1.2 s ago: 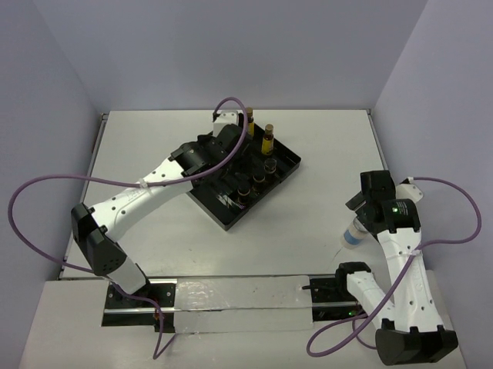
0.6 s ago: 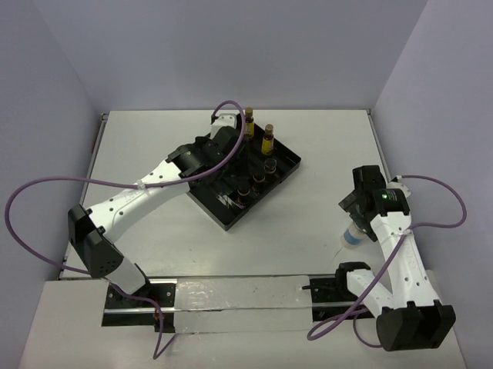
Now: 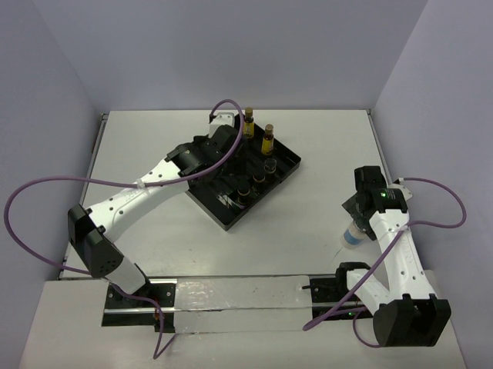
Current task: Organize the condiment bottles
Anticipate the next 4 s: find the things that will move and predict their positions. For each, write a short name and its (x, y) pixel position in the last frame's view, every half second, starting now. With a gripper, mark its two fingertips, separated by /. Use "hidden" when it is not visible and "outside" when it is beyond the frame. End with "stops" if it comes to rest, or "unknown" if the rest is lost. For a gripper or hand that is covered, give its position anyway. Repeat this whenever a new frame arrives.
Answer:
white shaker bottle with blue label: (355, 232) (353, 231) (351, 204) (308, 152) (238, 159) (210, 182) (208, 184) (208, 189) (207, 189)
robot's left gripper: (211, 164)/(239, 165) (208, 164)/(236, 165) (154, 148)/(181, 138) (129, 150)/(154, 136) (121, 155)/(146, 140) (124, 160)/(148, 143) (125, 160)/(149, 143) (126, 163)/(149, 146) (122, 163)/(146, 146)
robot's right gripper: (353, 213)/(371, 234) (355, 215)/(368, 231) (352, 191)/(368, 204) (319, 132)/(338, 141) (229, 132)/(249, 132) (197, 170)/(215, 165) (199, 171)/(217, 167) (198, 177)/(215, 173) (193, 169)/(220, 163)

